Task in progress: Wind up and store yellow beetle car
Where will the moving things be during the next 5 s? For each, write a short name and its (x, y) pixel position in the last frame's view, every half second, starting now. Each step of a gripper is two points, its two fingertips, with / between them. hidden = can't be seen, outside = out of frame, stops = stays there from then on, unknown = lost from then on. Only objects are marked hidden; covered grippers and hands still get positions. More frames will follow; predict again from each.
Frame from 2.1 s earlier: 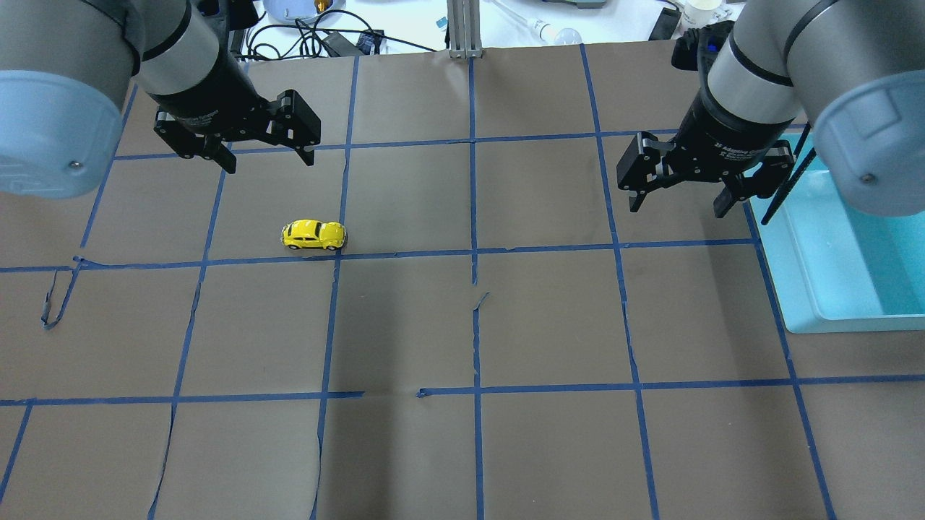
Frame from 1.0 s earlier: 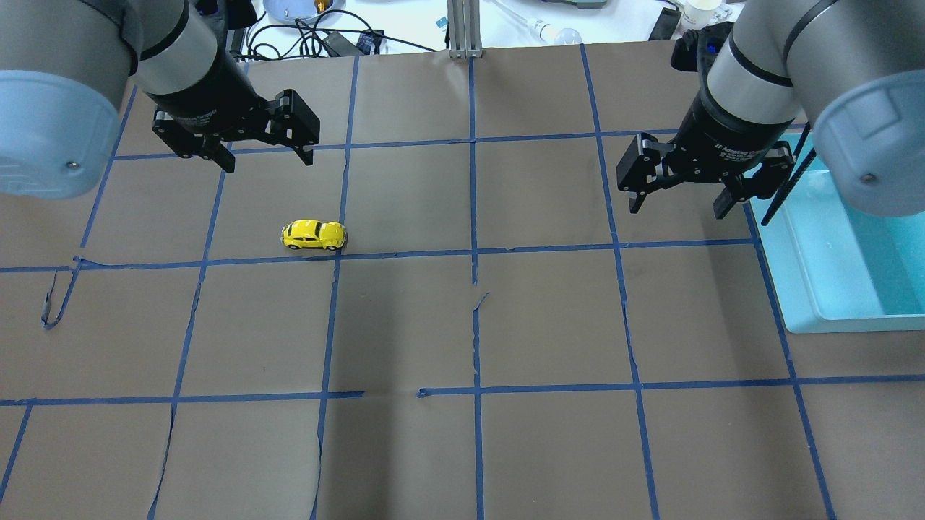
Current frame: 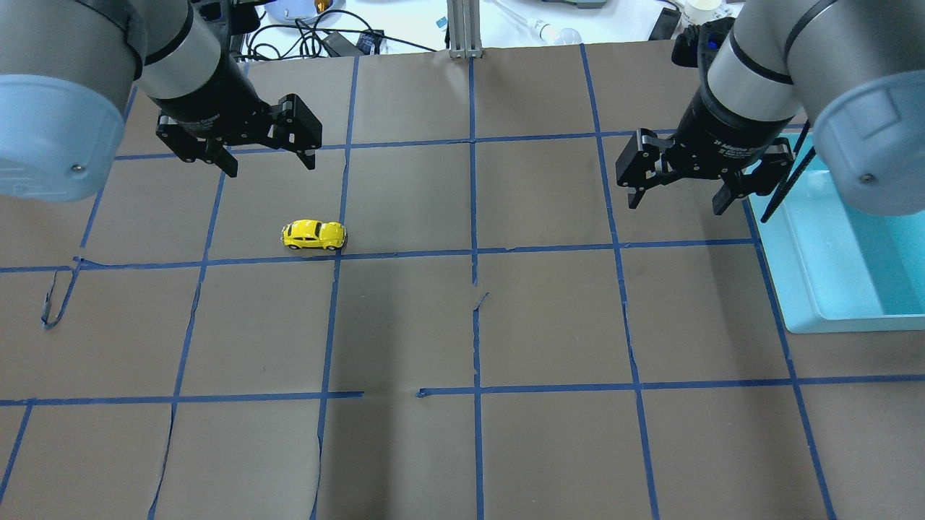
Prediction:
robot's left gripper: (239, 172)/(310, 164) (242, 179)/(312, 173) (245, 177)/(314, 175) (267, 183)/(320, 207) (312, 206)/(332, 249) (332, 204)/(326, 249) (320, 198)/(307, 241) (312, 207)/(301, 244) (313, 215)/(303, 251) (312, 224)/(307, 244) (314, 219)/(310, 239)

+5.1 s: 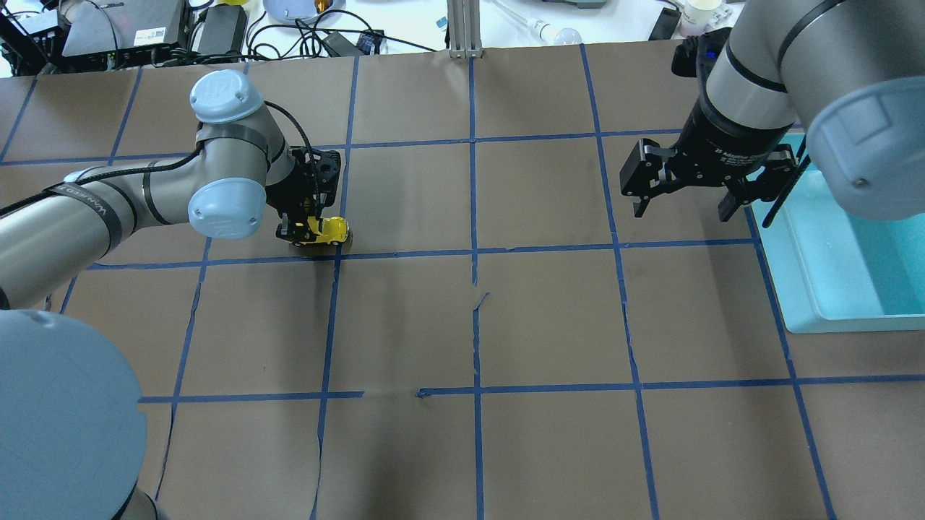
yellow beetle toy car: (318, 230) (312, 231) (306, 232) (301, 233) (292, 233) (284, 233) (276, 233) (270, 233) (264, 233) (259, 234) (273, 234)
robot's left gripper: (314, 219)/(311, 239) (314, 221)/(311, 240) (312, 222)/(308, 241) (299, 224)/(295, 243) (289, 224)/(286, 243) (281, 224)/(278, 243) (272, 222)/(269, 241) (267, 222)/(263, 241) (266, 222)/(262, 241) (257, 223)/(253, 242) (253, 225)/(250, 244)
robot's right gripper: (640, 210)/(718, 214) (637, 212)/(714, 216) (635, 214)/(712, 219) (622, 212)/(697, 218) (619, 215)/(692, 221) (622, 220)/(695, 226) (626, 208)/(700, 212) (633, 201)/(709, 204) (636, 199)/(712, 202) (653, 197)/(729, 202) (665, 199)/(742, 202)

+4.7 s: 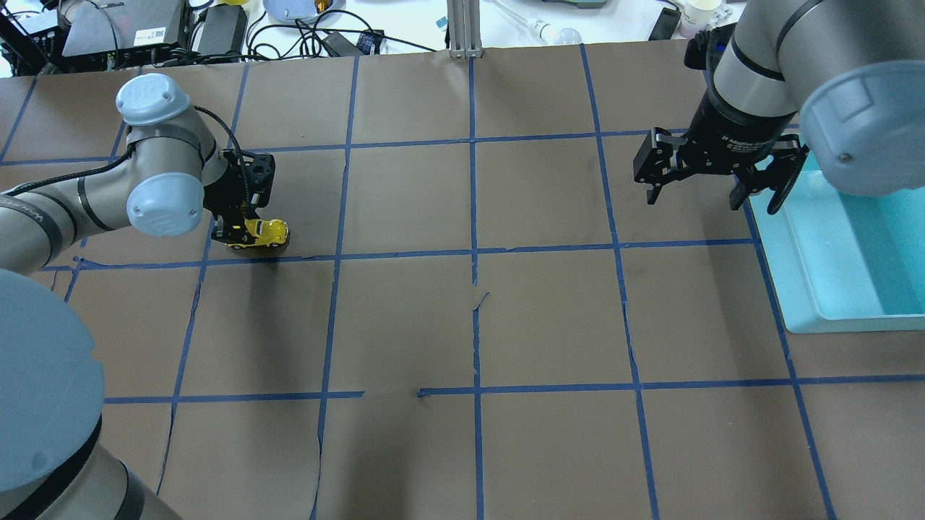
yellow beetle toy car: (257, 234) (280, 234) (303, 234) (425, 228) (570, 220) (673, 215) (707, 212) stops
robot's left gripper: (254, 224)/(251, 243) (253, 226)/(250, 245) (251, 211)/(244, 250) (251, 209)/(244, 250) (251, 209)/(244, 251) (261, 198)/(265, 240) (299, 169)/(333, 207) (285, 170)/(342, 193) (220, 179)/(292, 181) (204, 167)/(279, 167) (202, 166)/(278, 167)
robot's right gripper: (654, 198)/(729, 203) (679, 189)/(761, 191) (645, 197)/(720, 201) (633, 208)/(704, 213) (634, 211)/(704, 216) (635, 225)/(705, 229) (637, 222)/(705, 221) (660, 224)/(716, 196) (668, 215)/(691, 165) (713, 217)/(709, 166) (719, 212)/(704, 166)

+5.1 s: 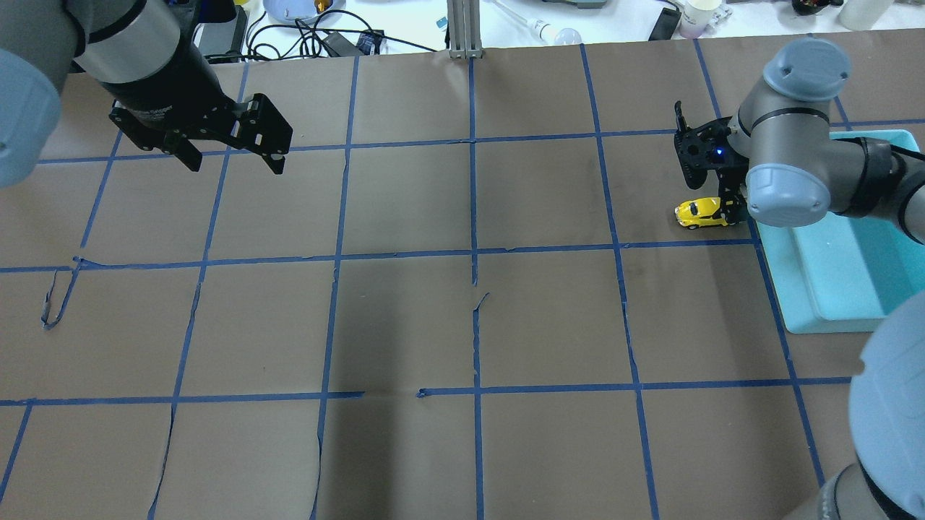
yellow beetle toy car: (708, 212) (708, 212) (708, 211) (709, 197) (708, 182) (740, 151) (836, 164) (860, 187) (848, 215) (837, 233) (830, 237)
robot's right gripper: (718, 212)/(703, 166) (717, 218)/(702, 174) (714, 225)/(701, 183) (715, 216)/(709, 195) (711, 193)/(705, 171) (737, 165)/(729, 143) (859, 169)/(847, 146) (876, 198)/(863, 176) (857, 225)/(846, 203) (853, 240)/(842, 218) (871, 233)/(852, 188)

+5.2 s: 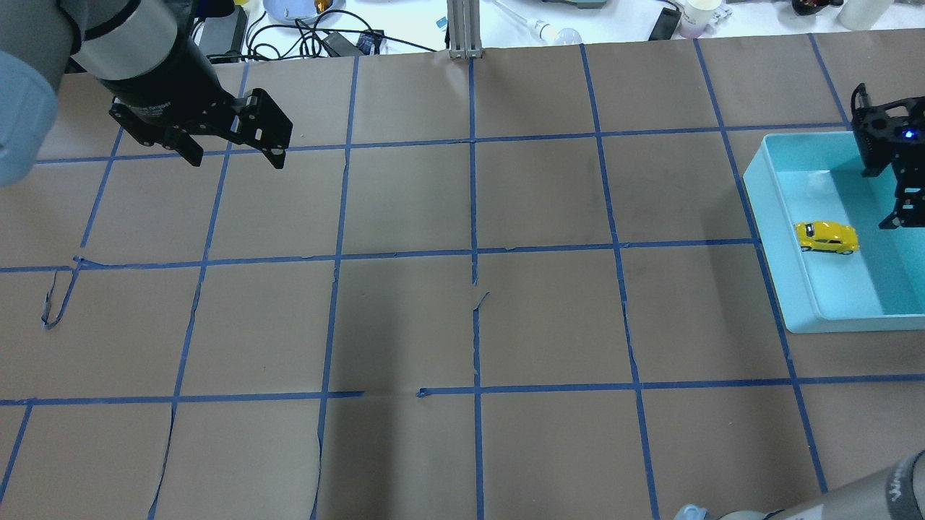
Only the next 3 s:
robot's right gripper: (885, 223)/(869, 175) (871, 207)/(894, 162) (790, 170)/(855, 151) (679, 174)/(753, 181) (641, 186)/(715, 196) (634, 186)/(708, 198) (640, 190)/(715, 201)

